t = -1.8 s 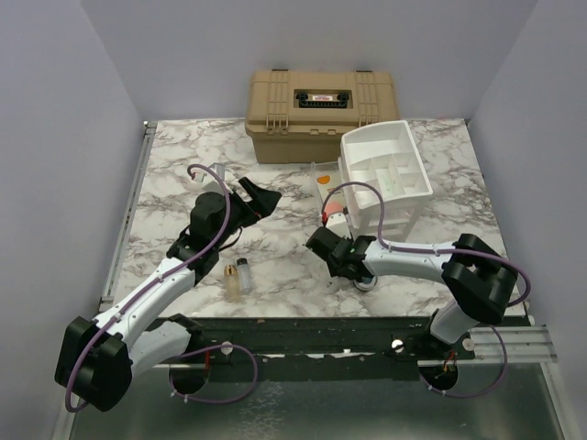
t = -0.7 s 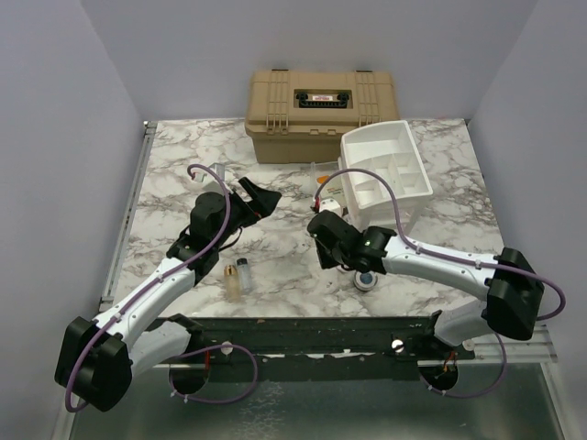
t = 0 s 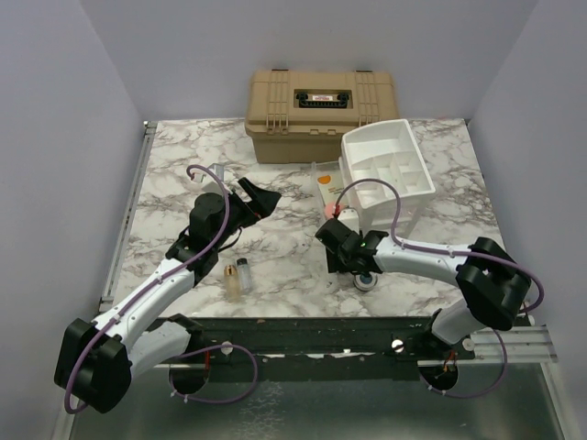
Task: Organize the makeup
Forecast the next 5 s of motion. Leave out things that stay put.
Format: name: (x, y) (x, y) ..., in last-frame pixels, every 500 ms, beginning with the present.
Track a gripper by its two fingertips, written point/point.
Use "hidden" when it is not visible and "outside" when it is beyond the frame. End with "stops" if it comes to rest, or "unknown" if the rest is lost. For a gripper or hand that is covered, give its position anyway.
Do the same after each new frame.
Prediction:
clear plastic drawer: (336, 199) (341, 197) (345, 197) (346, 197) (346, 197) (346, 197) (348, 197) (348, 197) (353, 196) hidden hidden
round pink puff: (334, 211) hidden hidden hidden hidden (346, 208) (347, 208) (348, 208) hidden hidden hidden
cream tube with orange logo: (332, 192) (337, 189) (341, 189) hidden hidden (341, 189) hidden (343, 189) (346, 188) hidden hidden
robot's left gripper: (258, 203)/(279, 193) (258, 203)/(279, 194) (258, 204)/(279, 195) (258, 204)/(279, 195) (260, 204)/(281, 195) (272, 202)/(293, 195) (286, 196)/(305, 189) (311, 197)/(326, 192) (335, 196)/(342, 194) (353, 193)/(356, 192) (346, 195)/(350, 193)
robot's right gripper: (334, 263)/(351, 261) (338, 262)/(347, 261) (345, 260)/(345, 260) (319, 240)/(319, 240) (324, 205)/(324, 205) (343, 197)/(344, 197) (338, 198)/(350, 195) (365, 147)/(385, 146) (411, 139)/(428, 147) (401, 147)/(415, 155) (416, 128)/(434, 140)

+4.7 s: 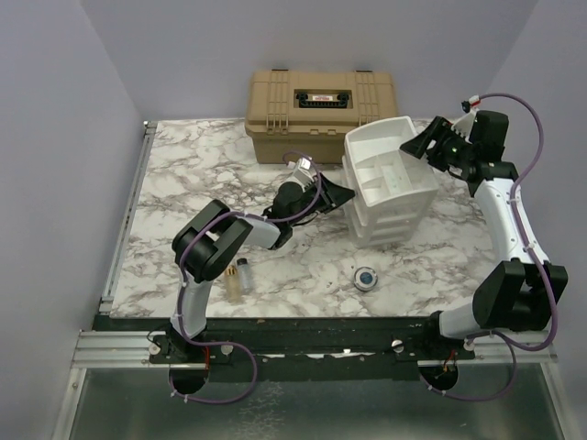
robot's left gripper: (352, 194)/(356, 192) (344, 192)/(349, 189) (339, 195)/(345, 192) (352, 190)/(358, 188) (344, 199)/(353, 197) (333, 202)/(349, 199) (330, 210)/(347, 207) (332, 212)/(344, 211) (320, 217)/(331, 216) (312, 218)/(323, 219) (307, 217)/(325, 218)
robot's right gripper: (401, 146)/(415, 155) (439, 122)/(456, 135) (428, 187)/(429, 189) (400, 203)/(401, 205) (404, 199)/(408, 203) (420, 174)/(432, 186) (433, 139)/(451, 152) (412, 148)/(434, 156) (424, 155)/(445, 161) (424, 152)/(445, 158) (423, 137)/(448, 140)

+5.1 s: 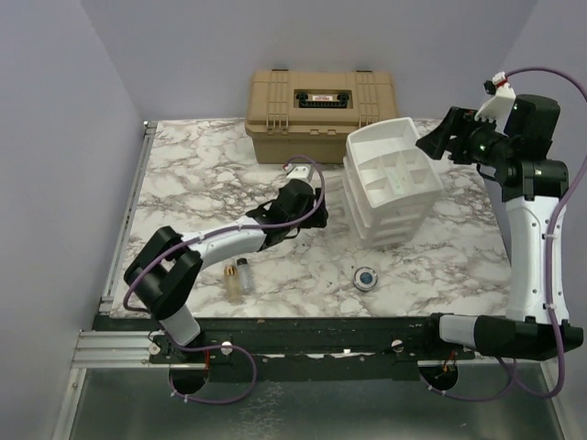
gold-capped beige bottle: (232, 282) (232, 282) (232, 282) (232, 282) (233, 283) (232, 283) (232, 283) hidden hidden (271, 223) (276, 224)
robot's left gripper: (305, 213)/(326, 214) (259, 219)/(284, 215) (217, 257)/(240, 249) (213, 273)/(230, 263) (217, 274)/(231, 266) (220, 273)/(233, 265) (223, 272)/(232, 266) (231, 234)/(240, 228) (254, 211)/(262, 206) (267, 205)/(273, 200) (269, 207)/(275, 201)
robot's right gripper: (418, 141)/(443, 143) (352, 174)/(371, 166) (302, 198)/(325, 186) (303, 196)/(326, 183) (302, 197)/(325, 185) (301, 199)/(324, 186) (297, 206)/(320, 194) (295, 221)/(316, 211) (281, 228)/(300, 220) (265, 231)/(282, 224) (269, 228)/(278, 225)

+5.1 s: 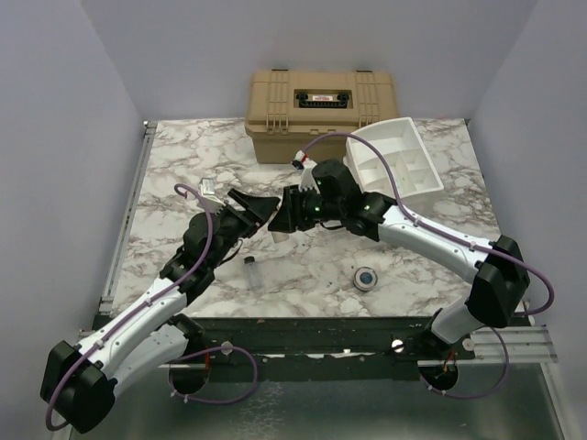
gold-capped beige bottle: (277, 225) (298, 216) hidden hidden hidden (331, 207) (331, 207) (331, 207) hidden hidden hidden
clear bottle with black cap: (252, 273) (252, 273) (252, 273) (252, 273) (252, 273) (252, 273) (252, 273) (254, 270) (262, 260) (272, 249) (281, 241)
robot's left gripper: (267, 208)/(278, 198) (247, 225)/(266, 209) (238, 246)/(262, 232) (235, 257)/(261, 247) (235, 261)/(258, 254) (240, 261)/(257, 257) (245, 258)/(257, 255) (250, 256)/(257, 254) (254, 241)/(261, 237) (266, 232)/(272, 228) (275, 225)/(280, 222)
robot's right gripper: (271, 226)/(279, 223) (296, 221)/(306, 218) (327, 206)/(338, 202) (329, 209)/(339, 205) (326, 211)/(336, 205) (322, 208)/(335, 201) (309, 195)/(327, 188) (294, 233)/(310, 226) (282, 252)/(299, 246) (274, 252)/(291, 247) (276, 251)/(285, 248)

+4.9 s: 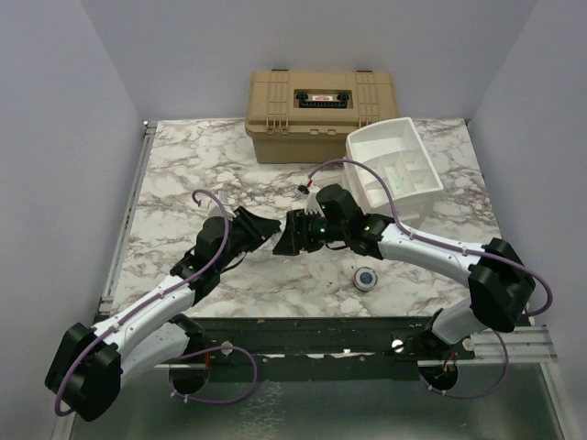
clear bottle with black cap: (280, 241) (284, 241) (305, 232) hidden hidden hidden (332, 235) (334, 233) stops
robot's left gripper: (274, 225)/(279, 222) (274, 228)/(281, 222) (263, 236)/(282, 222) stops
robot's right gripper: (274, 251)/(287, 248) (280, 251)/(287, 249) (307, 241)/(317, 237) (330, 229)/(340, 225) (335, 232)/(344, 227) (331, 231)/(344, 224) (331, 224)/(344, 219) (341, 263)/(357, 258) (326, 208)/(327, 207) stops

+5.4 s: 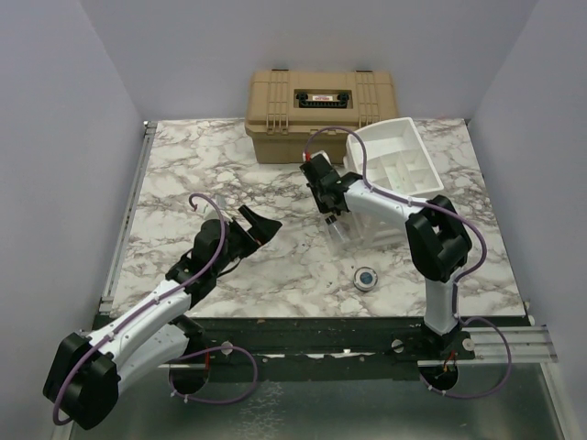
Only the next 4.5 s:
robot's right gripper: (329, 205)/(331, 204) (333, 200)/(336, 199) (327, 229)/(344, 220) (344, 268)/(368, 262) (351, 281)/(377, 278) (353, 282)/(380, 280) (351, 279)/(372, 277) (322, 282)/(342, 272) (303, 262)/(323, 251) (326, 221)/(346, 211)

